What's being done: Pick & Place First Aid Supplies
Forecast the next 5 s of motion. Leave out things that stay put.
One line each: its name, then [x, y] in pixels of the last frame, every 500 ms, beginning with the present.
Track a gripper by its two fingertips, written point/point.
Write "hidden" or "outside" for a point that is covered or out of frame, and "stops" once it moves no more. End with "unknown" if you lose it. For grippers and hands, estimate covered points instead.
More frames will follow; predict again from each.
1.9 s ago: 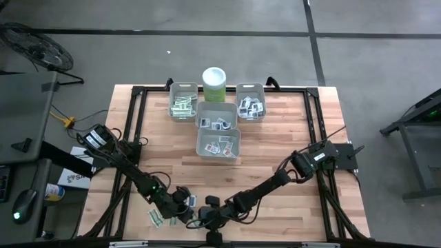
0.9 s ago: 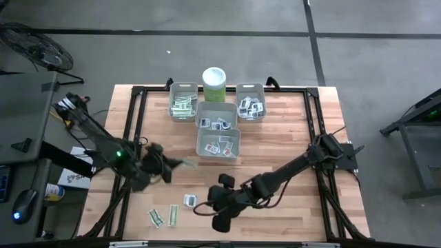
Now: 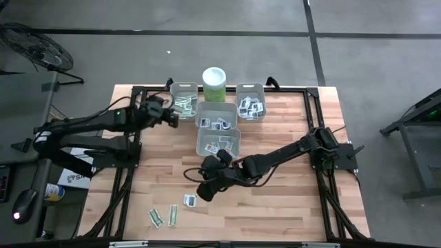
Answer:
robot's left gripper: [173, 109]/[173, 109] [180, 101]/[180, 101] [180, 102]/[181, 102] [175, 101]/[181, 102] [168, 105]/[173, 105] [166, 124]/[171, 126] [169, 151]/[174, 153] [173, 173]/[178, 176] [177, 186]/[182, 189] [175, 192]/[180, 193] [179, 197]/[184, 198]
robot's right gripper: [200, 173]/[200, 173] [206, 168]/[206, 168] [208, 169]/[208, 169] [208, 170]/[208, 170] [209, 174]/[209, 173] [197, 184]/[197, 184] [189, 197]/[189, 197] [191, 205]/[191, 205] [194, 205]/[194, 205] stops

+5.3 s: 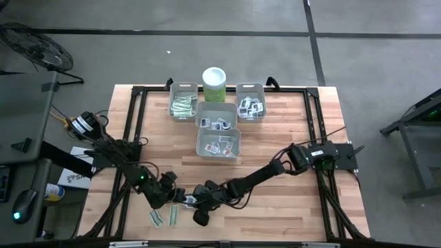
square wipe packet: [190, 200] [191, 201] [191, 201] [192, 198] [196, 184] [195, 171] [197, 164] [197, 162] [197, 161] [210, 149] hidden
robot's left gripper: [180, 198]/[186, 199] [183, 200]/[188, 200] [185, 199]/[186, 200] [187, 196]/[187, 196] [195, 185]/[195, 185] [192, 169]/[192, 169] [195, 165]/[195, 165] [196, 163]/[196, 163] [196, 161]/[196, 163] [186, 143]/[189, 154] [178, 139]/[181, 149]
robot's right gripper: [197, 207]/[197, 207] [196, 206]/[196, 206] [196, 206]/[196, 206] [198, 206]/[198, 206] [197, 191]/[197, 190] [201, 175]/[203, 167] [197, 168]/[200, 160] [200, 165]/[201, 161] [201, 161]/[201, 161] [219, 146]/[219, 146] [248, 122]/[248, 122]

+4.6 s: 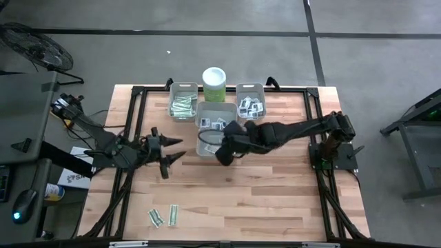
square wipe packet: [213, 147] hidden hidden [249, 100] [246, 102] stops
robot's left gripper: [183, 141]/[186, 152] [178, 139]/[181, 149] [175, 133]/[180, 142] [171, 126]/[177, 133] [171, 126]/[176, 133] [172, 140]/[177, 146] [161, 172]/[163, 180] [159, 182]/[158, 192] [157, 193]/[154, 202] [161, 206]/[155, 216] [158, 208]/[150, 216]
robot's right gripper: [226, 141]/[226, 141] [249, 116]/[249, 116] [257, 100]/[257, 100] [255, 100]/[255, 100] [250, 97]/[250, 96] [252, 99]/[254, 95] [244, 109]/[245, 105] [233, 145]/[234, 140] [222, 173]/[224, 167] [227, 195]/[228, 188] [230, 208]/[232, 200]

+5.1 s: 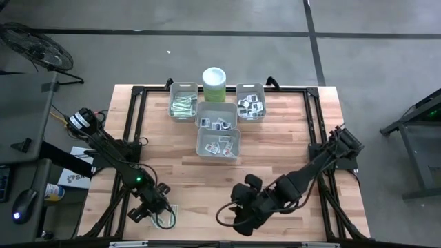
green-white wrapped bandage: [156, 218] [156, 218] [156, 218] [156, 218] [156, 219] [156, 219] [157, 219] [163, 213] [175, 194] [187, 169] [187, 136]
robot's left gripper: [158, 208]/[150, 217] [161, 209]/[152, 216] [160, 212]/[151, 219] [156, 214]/[147, 221] [155, 213]/[150, 217] [156, 213]/[152, 217] [155, 213]/[154, 214] [157, 213]/[157, 213] [175, 199]/[175, 199] [184, 170]/[184, 170] [185, 137]/[185, 137]
robot's right gripper: [231, 208]/[233, 201] [231, 207]/[233, 201] [230, 208]/[233, 201] [231, 211]/[234, 204] [231, 211]/[234, 205] [231, 211]/[234, 205] [232, 212]/[234, 205] [232, 212]/[234, 205] [232, 211]/[234, 204] [230, 202]/[232, 196] [226, 185]/[229, 179]

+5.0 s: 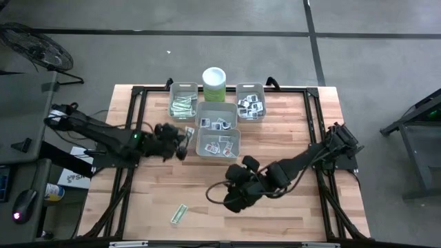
green-white wrapped bandage: [187, 136] [187, 115] [184, 104] [183, 104] [181, 105] stops
robot's left gripper: [185, 137]/[185, 137] [184, 113]/[184, 113] [177, 105]/[177, 105] [177, 103]/[177, 103] [174, 98]/[179, 103] [169, 118]/[172, 123] [160, 152]/[161, 157] [166, 168]/[167, 174] [174, 184]/[175, 191] [180, 191]/[180, 198] [180, 192]/[181, 199]
robot's right gripper: [226, 185]/[229, 179] [227, 170]/[230, 164] [227, 158]/[231, 153] [226, 155]/[230, 150] [226, 156]/[230, 151] [228, 165]/[231, 159] [233, 178]/[235, 171] [235, 189]/[236, 182] [260, 159]/[260, 156] [273, 152]/[273, 152] [275, 153]/[275, 153]

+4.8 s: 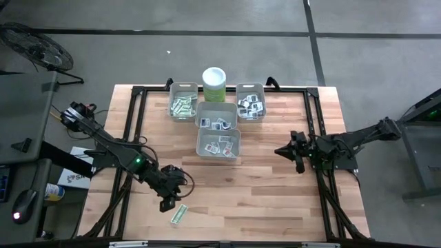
green-white wrapped bandage: [179, 214] [179, 214] [179, 214] [179, 214] [179, 214] [183, 216] [184, 218] [189, 203] [197, 167] [189, 122] [187, 108]
robot's left gripper: [180, 192]/[181, 199] [180, 193]/[180, 200] [172, 213]/[169, 221] [175, 217]/[173, 225] [178, 216]/[176, 224] [180, 213]/[178, 221] [180, 218]/[180, 218] [186, 208]/[185, 208] [195, 171]/[195, 171] [186, 123]/[186, 123] [183, 105]/[183, 105]

